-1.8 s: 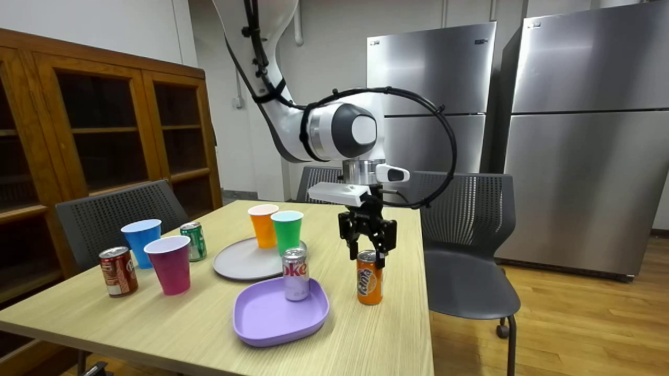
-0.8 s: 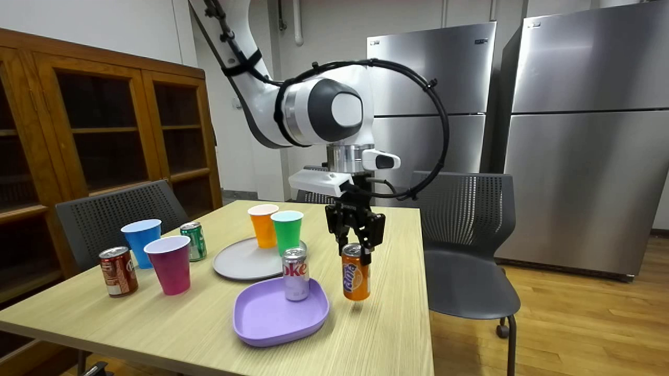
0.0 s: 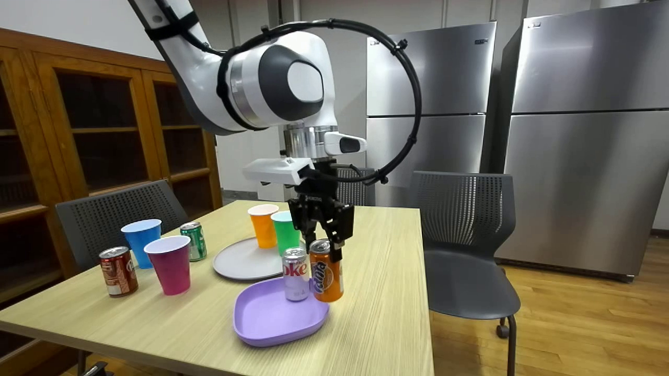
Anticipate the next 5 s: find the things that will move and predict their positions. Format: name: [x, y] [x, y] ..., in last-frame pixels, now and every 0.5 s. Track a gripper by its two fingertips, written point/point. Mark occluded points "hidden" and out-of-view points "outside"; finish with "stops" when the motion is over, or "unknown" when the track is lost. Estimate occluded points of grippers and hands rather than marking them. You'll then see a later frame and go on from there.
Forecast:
orange Fanta can: [326, 270] [308, 270] [299, 278] [298, 287] [302, 291] stops
gripper: [337, 260]/[313, 254] [318, 259]/[295, 254] [307, 269]/[283, 264] [308, 276]/[285, 271] [313, 281]/[290, 275] [322, 273]/[289, 267] [320, 256]/[286, 251] [302, 241]/[267, 236] [265, 225]/[230, 223] [226, 215]/[190, 215] [209, 220]/[172, 220]

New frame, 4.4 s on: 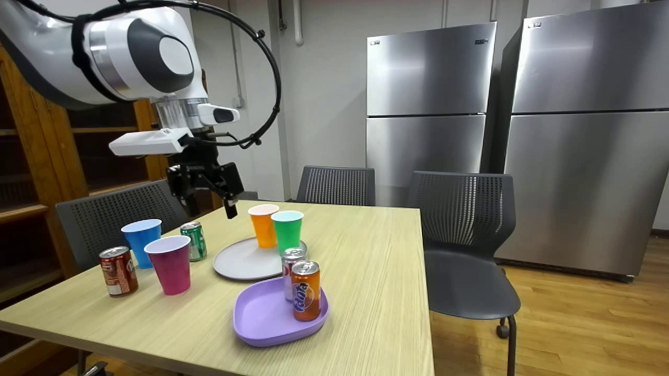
magenta plastic cup: [170, 265] [170, 265] [170, 265] [170, 265] [170, 265] [174, 257] [178, 250] [182, 242] [190, 234] [203, 229] [216, 232]
gripper: [233, 216]/[197, 216] [210, 217]/[173, 218] [206, 233]/[170, 233] [199, 247]/[164, 247] [197, 253]/[181, 253] [189, 251]/[187, 251] [189, 242]/[187, 242] [196, 229]/[194, 229] [202, 224]/[201, 223] [213, 219]/[212, 219] [225, 224]/[224, 223]

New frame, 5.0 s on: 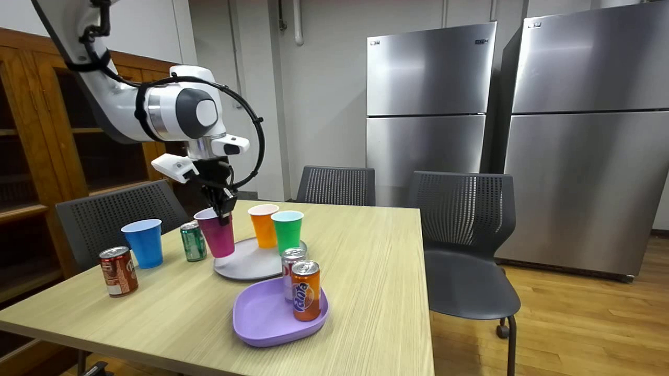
magenta plastic cup: [216, 232] [221, 236] [226, 240] stops
gripper: [225, 224]/[224, 223] [231, 227]/[230, 226] [233, 230]/[232, 229] [238, 231]/[229, 226] [240, 222]/[222, 213] [235, 201]/[217, 193] [220, 186]/[200, 179] [197, 189]/[176, 184] [191, 195]/[169, 191] stops

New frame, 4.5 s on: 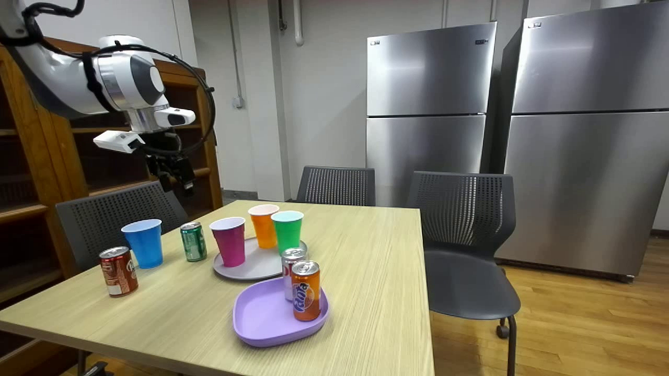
gripper: [191, 195]/[169, 191] [193, 199]/[170, 196] [200, 208]/[176, 206] [205, 216]/[181, 214] [205, 222]/[180, 221] [208, 227]/[185, 226] [208, 230]/[183, 229] [207, 231]/[183, 230] [203, 234]/[186, 233] [201, 229]/[184, 229] [195, 223]/[177, 222]

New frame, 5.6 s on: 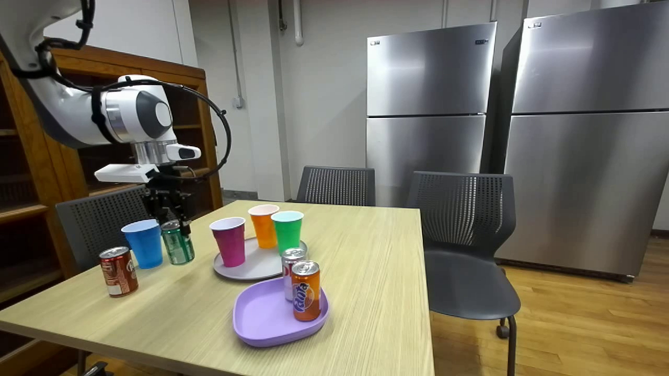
green Sprite can: [178, 242] [185, 258] [207, 266] [227, 270] [245, 272] [249, 272] [252, 273] [256, 273] [259, 277] stops
gripper: [187, 233]/[168, 232] [193, 248]/[175, 246] [215, 258]/[199, 254] [233, 262]/[220, 255] [250, 264]/[239, 256] [253, 265]/[244, 256] [254, 267]/[246, 258] [259, 267]/[251, 258] [263, 270]/[255, 261] [263, 271]/[254, 261] [264, 262]/[252, 249]

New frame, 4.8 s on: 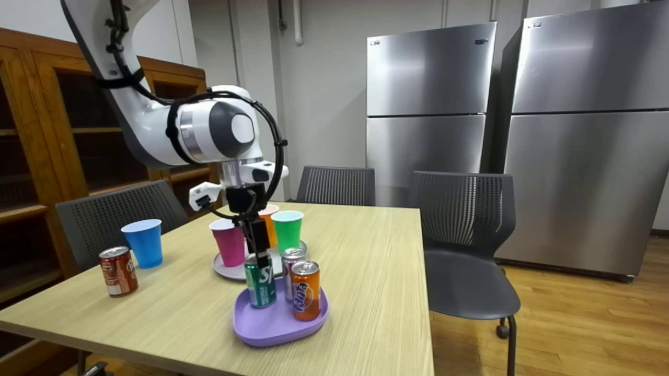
gripper: [265, 266]/[253, 253] [259, 254]/[246, 243] [241, 244]/[226, 234] [211, 236]/[193, 228] [180, 226]/[158, 221] [155, 214]/[126, 212] [142, 219]/[108, 219] [139, 231]/[101, 236] [135, 244]/[95, 251] [133, 252]/[92, 259] [134, 257]/[92, 264]

